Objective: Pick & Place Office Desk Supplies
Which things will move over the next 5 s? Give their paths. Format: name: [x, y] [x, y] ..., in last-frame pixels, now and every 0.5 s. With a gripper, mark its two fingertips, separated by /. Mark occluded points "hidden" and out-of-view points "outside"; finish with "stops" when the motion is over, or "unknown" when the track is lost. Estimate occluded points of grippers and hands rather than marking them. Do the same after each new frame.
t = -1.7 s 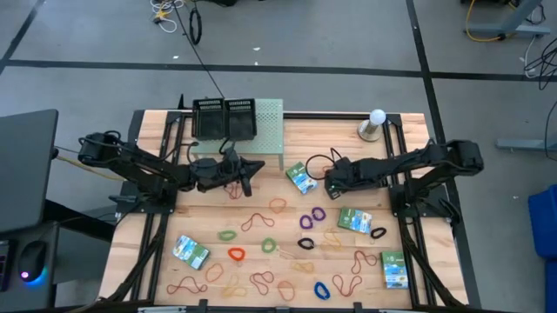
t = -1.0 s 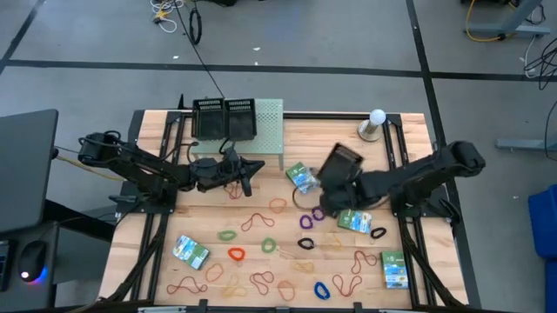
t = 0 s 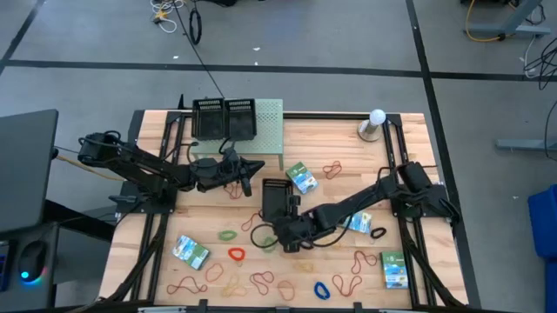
black plastic basket: [277, 201] [275, 202] [273, 202] [272, 203] [272, 203] [272, 203] [272, 203] [273, 205] [279, 200] [285, 166] [283, 130]
robot's left gripper: [264, 162]/[265, 163] [264, 163]/[265, 163] [265, 162]/[265, 163] [281, 192]/[281, 193] [286, 221]/[287, 225] [281, 216]/[284, 229] [279, 217]/[281, 226] [277, 223]/[278, 227] [279, 230]/[279, 230] [290, 179]/[290, 180] [283, 149]/[283, 149]
robot's right gripper: [279, 222]/[279, 221] [278, 225]/[278, 216] [306, 204]/[306, 203] [320, 184]/[321, 184] stops

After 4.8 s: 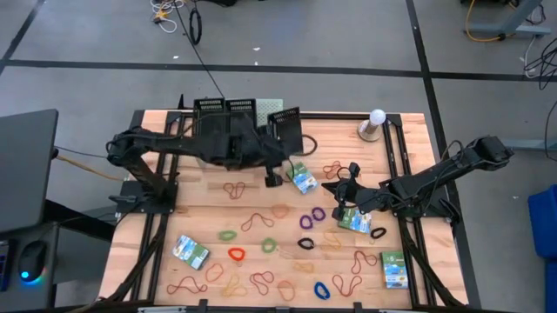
black plastic basket: [285, 132] [280, 127] [274, 123] [269, 120] [269, 120] [270, 118] [270, 117] [271, 117] [271, 120] stops
robot's left gripper: [287, 152]/[287, 153] [277, 146]/[277, 147] [275, 139]/[275, 139] [271, 138]/[271, 140] [269, 133]/[270, 138] [268, 130]/[269, 135] [269, 122]/[271, 128] [263, 127]/[263, 128] [261, 132]/[261, 133] [259, 128]/[260, 129] [263, 114]/[263, 114]

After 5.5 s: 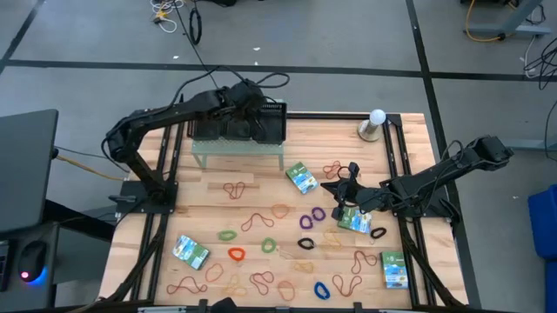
robot's left gripper: [260, 110]/[260, 111] [259, 110]/[260, 111] [256, 107]/[257, 107] [267, 119]/[267, 120] [269, 159]/[269, 160] [271, 184]/[271, 184] [278, 222]/[278, 222] [263, 218]/[265, 223] [254, 212]/[257, 217] [255, 213]/[257, 218] [255, 221]/[255, 221]

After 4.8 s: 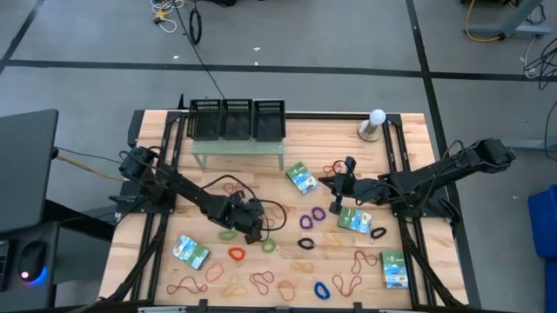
red rubber band: [259, 222] [252, 216] [246, 181] [252, 133] [271, 109] [270, 119] [269, 126] stops
robot's left gripper: [256, 219]/[256, 219] [257, 205]/[257, 205] [246, 168]/[246, 168] [250, 123]/[250, 123] [266, 95]/[266, 95] [270, 103]/[270, 103] [262, 108]/[267, 112] [265, 124]/[267, 129] [263, 176]/[263, 176] [258, 189]/[258, 189] [255, 184]/[255, 184]

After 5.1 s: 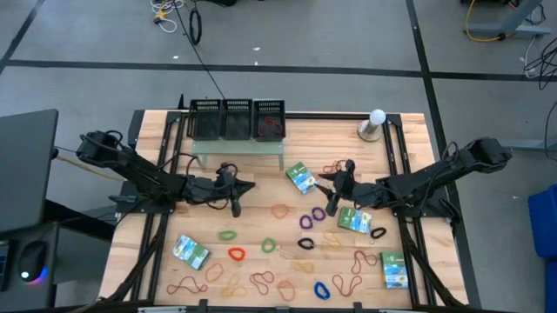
small green and blue box: [301, 177] [301, 177] [301, 176] [300, 176] [295, 186] [284, 195] stops
robot's left gripper: [255, 184]/[255, 185] [256, 186]/[256, 186] [256, 186]/[256, 186] [256, 186]/[256, 186] [256, 186]/[256, 186] [254, 186]/[255, 187] [254, 186]/[255, 187] [254, 186]/[255, 187] [254, 187]/[255, 188] [259, 194]/[259, 194] [269, 190]/[270, 197]
robot's right gripper: [314, 185]/[318, 176] [315, 194]/[318, 182] [313, 192]/[312, 182] [311, 185]/[311, 182] [304, 191]/[304, 191] [292, 200]/[292, 199] [296, 193]/[296, 192] [293, 189]/[294, 188] [287, 187]/[288, 183] [299, 187]/[299, 186] [303, 198]/[304, 195]

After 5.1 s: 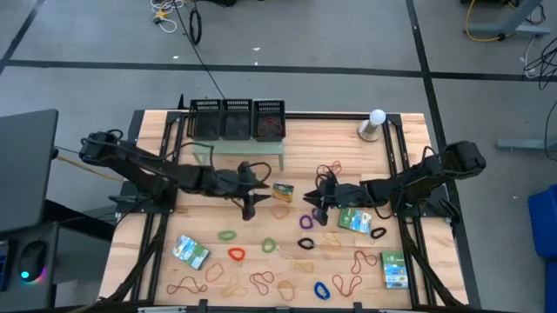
small green and blue box: [283, 191] [283, 191] [283, 191] [283, 192] [270, 190] [249, 187] [228, 159] [205, 116] [203, 104] stops
robot's left gripper: [270, 187]/[271, 196] [278, 178]/[280, 193] [286, 180]/[285, 196] [289, 185]/[286, 199] [286, 190]/[285, 196] [263, 184]/[262, 188] [215, 155]/[214, 160] [202, 111]/[202, 117] [205, 96]/[205, 100] [205, 100]/[206, 105] [206, 103]/[206, 108]

